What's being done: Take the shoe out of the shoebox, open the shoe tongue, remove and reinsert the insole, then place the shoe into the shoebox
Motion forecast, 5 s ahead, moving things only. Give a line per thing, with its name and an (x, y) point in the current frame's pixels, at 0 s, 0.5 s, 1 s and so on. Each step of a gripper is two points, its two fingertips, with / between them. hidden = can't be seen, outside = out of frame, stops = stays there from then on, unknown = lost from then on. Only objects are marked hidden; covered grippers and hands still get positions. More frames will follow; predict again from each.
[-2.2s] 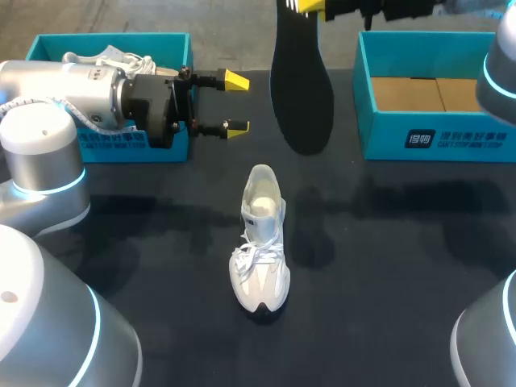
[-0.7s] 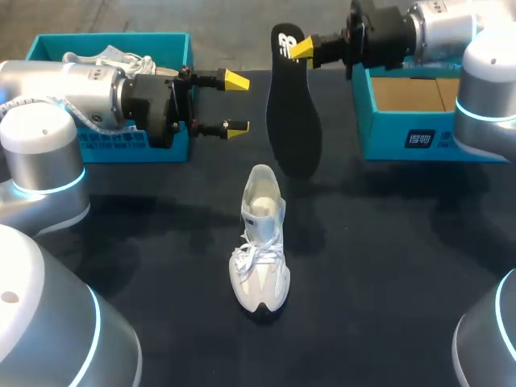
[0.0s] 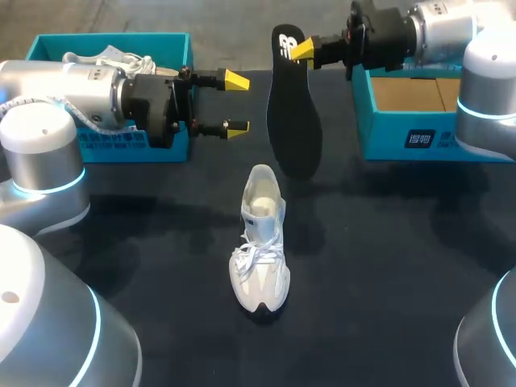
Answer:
black and blue insole: (293, 106) (293, 106) (293, 106) (293, 106) (294, 105) (295, 105) (295, 103) (296, 102) (296, 100) (283, 94) (248, 87)
robot's left gripper: (248, 87)/(248, 124) (261, 89)/(261, 123) (277, 99)/(277, 130) (286, 103)/(286, 133) (284, 102)/(284, 120) (281, 108)/(281, 118) (287, 108)/(287, 116) (291, 107)/(291, 109) (289, 106)/(289, 108) (274, 94)/(274, 96) (239, 85)/(239, 87)
robot's right gripper: (291, 56)/(291, 57) (291, 56)/(291, 57) (291, 56)/(291, 57) (291, 56)/(291, 57) (291, 56)/(291, 57) (291, 56)/(291, 57) (291, 56)/(291, 57) (290, 56)/(291, 57) (289, 52)/(289, 58) (306, 23)/(305, 58) (322, 15)/(321, 56)

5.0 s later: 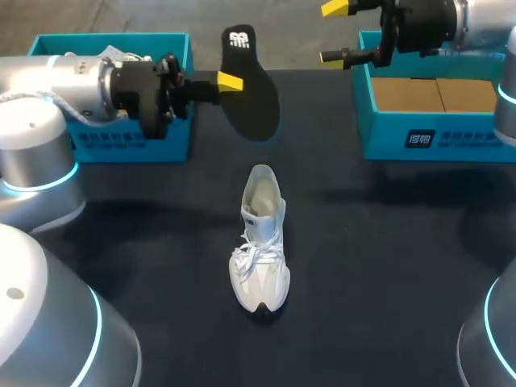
black and blue insole: (248, 87) (227, 93) (221, 97) (219, 89) (216, 86) (214, 86) (211, 85) (210, 77) (210, 73) (215, 85) (219, 99)
robot's left gripper: (239, 85)/(239, 87) (219, 89)/(219, 91) (212, 87)/(212, 91) (212, 80)/(212, 84) (207, 79)/(207, 83) (204, 78)/(204, 82) (203, 78)/(203, 82) (203, 68)/(204, 71) (204, 62)/(204, 62) (207, 67)/(207, 65) (215, 76)/(215, 74)

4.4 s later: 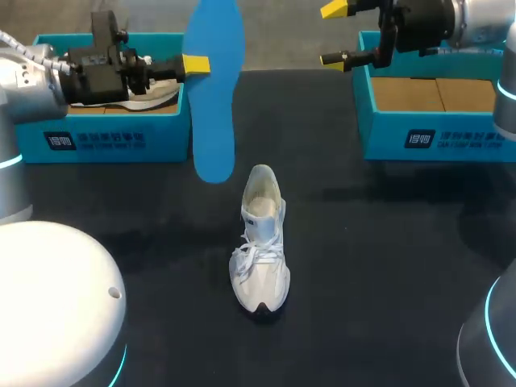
black and blue insole: (214, 82) (218, 96) (222, 110) (227, 123) (229, 128) (231, 132) (233, 137) stops
robot's left gripper: (208, 65)/(208, 63) (211, 76)/(211, 74) (220, 86)/(220, 84) (224, 102)/(224, 99) (228, 113)/(228, 111) stops
robot's right gripper: (321, 17)/(321, 58) (321, 17)/(321, 58) (321, 17)/(321, 58) (321, 17)/(321, 58) (321, 17)/(321, 58) (321, 17)/(321, 58) (323, 42)/(332, 81) (306, 56)/(326, 95) (277, 51)/(308, 87) (239, 60)/(281, 90) (221, 69)/(270, 90)

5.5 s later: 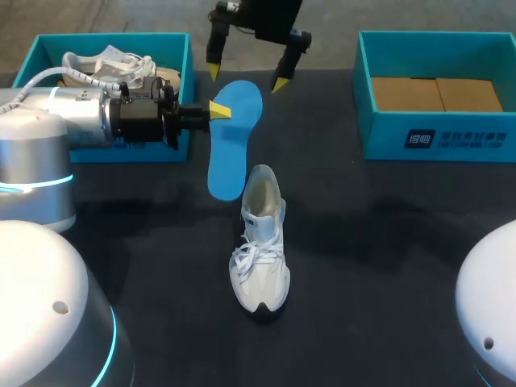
black and blue insole: (233, 137) (233, 138) (233, 138) (233, 138) (233, 138) (231, 134) (226, 123) (220, 113) (223, 101) (227, 89) (216, 79)
robot's left gripper: (230, 115)/(230, 113) (230, 115)/(230, 113) (230, 115)/(230, 113) (230, 115)/(230, 113) (230, 115)/(230, 113) (230, 115)/(230, 113) (230, 115)/(230, 113) (215, 96)/(215, 95) (222, 85)/(221, 86) (221, 87)/(220, 89) (210, 80)/(210, 83)
robot's right gripper: (215, 78)/(267, 88) (192, 86)/(245, 92) (202, 71)/(253, 88) (246, 66)/(285, 92) (263, 74)/(286, 103) (274, 81)/(281, 114) (274, 89)/(280, 121) stops

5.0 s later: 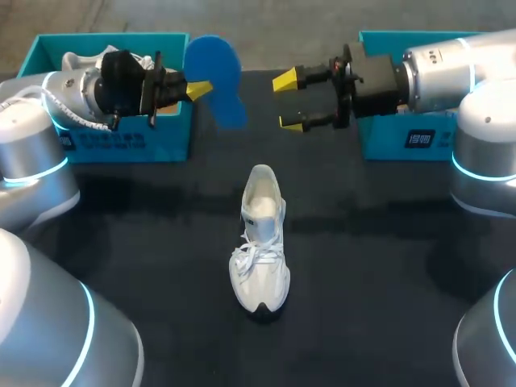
black and blue insole: (216, 79) (224, 88) (221, 94) (219, 103) stops
robot's left gripper: (210, 80)/(210, 83) (221, 87)/(220, 90) (217, 92)/(217, 95) (215, 101)/(216, 104) (209, 101)/(210, 104) stops
robot's right gripper: (273, 88)/(280, 120) (273, 88)/(280, 120) (273, 88)/(280, 120) (273, 88)/(280, 120) (273, 88)/(280, 120) (273, 88)/(280, 120) (273, 88)/(280, 120) (273, 88)/(280, 120) (266, 87)/(277, 119) (235, 102)/(248, 133) (218, 105)/(229, 128)

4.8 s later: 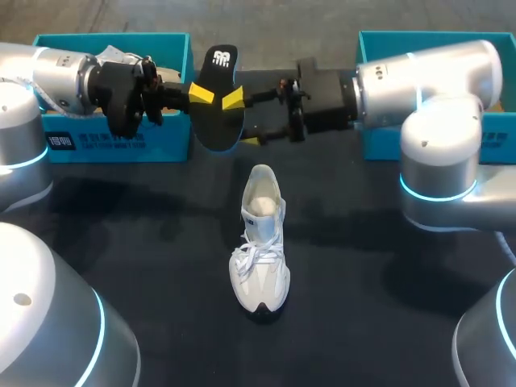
black and blue insole: (218, 102) (218, 102) (218, 102) (218, 101) (219, 101) (229, 104) (239, 107) (248, 109) (256, 109) (262, 108) (264, 110)
robot's left gripper: (212, 99)/(212, 101) (212, 99)/(212, 101) (212, 99)/(212, 101) (212, 99)/(212, 101) (212, 98)/(212, 102) (210, 91)/(209, 117) (191, 101)/(184, 133) (193, 121)/(174, 152) (208, 134)/(184, 164) (209, 138)/(185, 168) (218, 148)/(192, 176)
robot's right gripper: (221, 106)/(234, 133) (221, 101)/(228, 118) (225, 100)/(230, 111) (223, 101)/(226, 108) (223, 104)/(224, 105) (226, 107)/(227, 108) (241, 115)/(242, 116) (257, 120)/(258, 121) (267, 123)/(267, 123) (270, 118)/(270, 119) (274, 130)/(274, 130)

